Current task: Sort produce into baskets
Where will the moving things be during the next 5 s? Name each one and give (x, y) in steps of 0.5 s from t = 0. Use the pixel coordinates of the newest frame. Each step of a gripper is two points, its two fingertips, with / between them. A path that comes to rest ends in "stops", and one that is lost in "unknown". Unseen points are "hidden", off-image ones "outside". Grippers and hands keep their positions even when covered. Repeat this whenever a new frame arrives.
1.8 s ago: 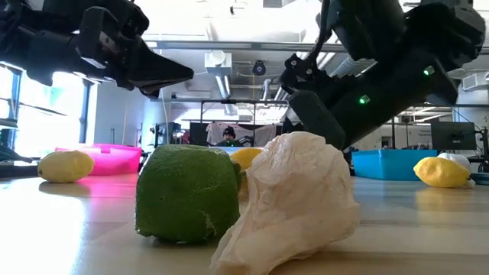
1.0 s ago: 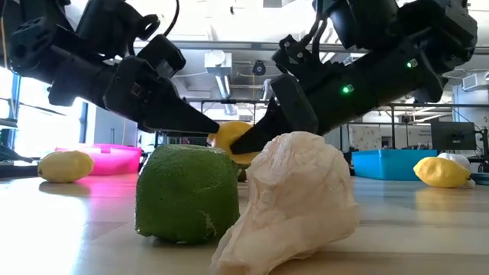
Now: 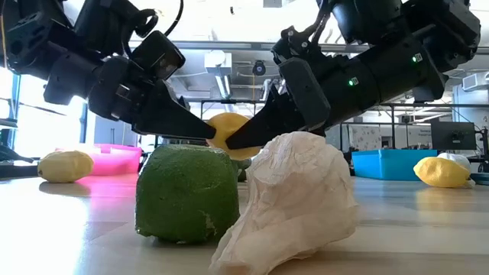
yellow lemon: (232, 136) (233, 139) (218, 133) (163, 114) (122, 121) (111, 132) (116, 139) (118, 144) (119, 149) hidden hidden
robot's left gripper: (218, 136)/(214, 134) (218, 142)/(217, 143) (206, 130)/(205, 131) (150, 109)/(155, 109) (104, 114)/(112, 116) (104, 125)/(111, 127) (110, 133)/(117, 135) (111, 137)/(117, 138) (113, 147)/(119, 147) (113, 143)/(121, 144) (128, 123)/(133, 123)
robot's right gripper: (230, 144)/(239, 147) (237, 145)/(251, 145) (255, 182)/(264, 179) (276, 191)/(277, 191) (278, 191)/(278, 191) (278, 189)/(278, 189) (275, 188)/(275, 188) (274, 188)/(274, 188) (274, 187)/(274, 187) (270, 181)/(270, 181) (267, 142)/(267, 142)

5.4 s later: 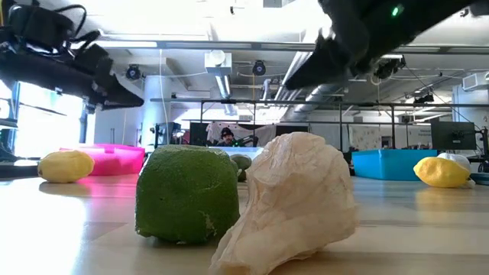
robot's left gripper: (143, 103)/(144, 102) (145, 71)/(144, 70) (139, 64)/(139, 63) (140, 64)/(139, 63) (141, 65)/(140, 64) (141, 67)/(140, 66) (141, 68)/(140, 67) (140, 71)/(139, 70) stops
robot's right gripper: (288, 86)/(288, 86) (350, 68)/(350, 68) outside outside outside outside outside outside outside (383, 140)/(392, 135) (369, 136)/(377, 132)

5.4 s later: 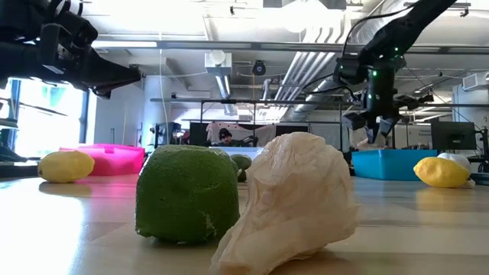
green lime: (187, 194) (187, 194) (187, 194) (187, 194) (187, 194) (187, 194) (187, 194) (187, 194) (187, 194) (166, 199) (159, 199)
robot's left gripper: (140, 77)/(140, 77) (140, 77)/(140, 77) (142, 82)/(142, 82) (140, 95)/(139, 95) (141, 100)/(141, 99) (142, 95)/(142, 94) (143, 92)/(133, 87) (176, 71)/(134, 52) (196, 109)/(117, 76) (201, 171)/(116, 143) (206, 172)/(124, 146)
robot's right gripper: (374, 142)/(382, 139) (381, 159)/(390, 155) (381, 161)/(397, 154) (359, 121)/(360, 121) (327, 116)/(327, 116) (330, 110)/(330, 110) (335, 110)/(335, 110) (337, 115)/(337, 115) (340, 121)/(340, 121) (341, 128)/(341, 128) (336, 140)/(336, 140)

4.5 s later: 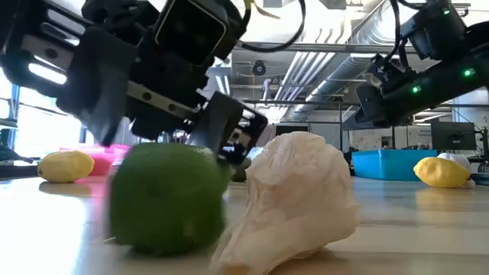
green lime: (166, 199) (159, 199) (158, 199) (158, 199) (158, 199) (164, 178) (207, 89) (223, 98) (233, 134) hidden hidden
robot's left gripper: (201, 171)/(116, 143) (206, 172)/(124, 146) (193, 119)/(102, 114) (207, 117)/(105, 134) (196, 167)/(84, 175) (167, 185)/(116, 185) (212, 76)/(199, 75) (222, 99)/(222, 98) (234, 137)/(235, 137) (235, 150)/(236, 150) (233, 152)/(235, 152)
robot's right gripper: (341, 128)/(341, 128) (336, 140)/(336, 140) (319, 98)/(319, 98) (318, 73)/(318, 73) (320, 75)/(320, 75) (322, 77)/(322, 77) (323, 76)/(323, 76) (323, 75)/(323, 75) (318, 83)/(318, 83) stops

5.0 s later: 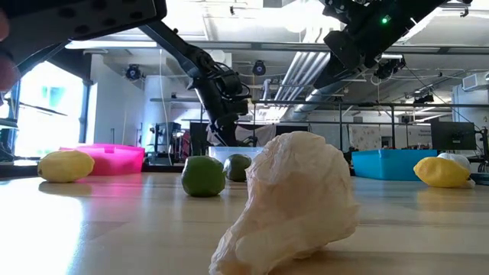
yellow lemon: (442, 172) (442, 172) (442, 172) (442, 172) (442, 172) (442, 172) (437, 172) (431, 172) (375, 147) (298, 68) (249, 12)
robot's left gripper: (233, 152)/(235, 152) (234, 141)/(235, 141) (244, 97)/(244, 97) (211, 74)/(211, 74) (181, 63)/(181, 63) (170, 50)/(170, 49) (168, 47)/(168, 47) (169, 49)/(169, 48) (169, 49)/(169, 49) (171, 29)/(168, 26) (205, 9)/outside
robot's right gripper: (316, 86)/(316, 86) (316, 86)/(316, 86) (321, 105)/(321, 105) (335, 118)/(335, 118) (350, 126)/(350, 126) (441, 138)/(450, 132) (453, 168)/(466, 157) (447, 187)/(459, 177) (401, 164)/(403, 163) (293, 84)/(294, 85) (242, 28)/(244, 30)

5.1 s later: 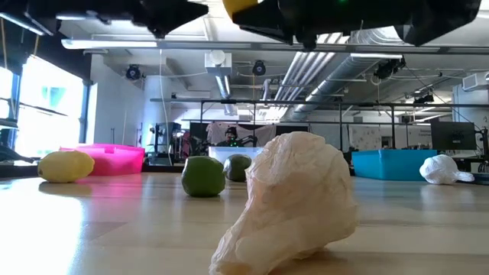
yellow lemon: (241, 2) (233, 0) (214, 13) (192, 30) (126, 106) (117, 141) hidden hidden hidden hidden hidden
robot's left gripper: (209, 8)/outside outside outside (194, 21)/(200, 19) (130, 100)/(137, 101) (120, 136)/(127, 137) (119, 145)/(133, 145) (137, 130)/(144, 129) (163, 91)/(164, 91) (156, 65)/(156, 65) (152, 54)/(152, 54)
robot's right gripper: (238, 22)/(239, 24) (229, 15)/(230, 17) (227, 15)/(231, 21) (235, 46)/(248, 52) (237, 57)/(250, 62) (238, 59)/(250, 64) (239, 66)/(252, 71) (276, 63)/(289, 65) (375, 122)/(391, 122) (356, 144)/(371, 148) (243, 150)/(256, 155)

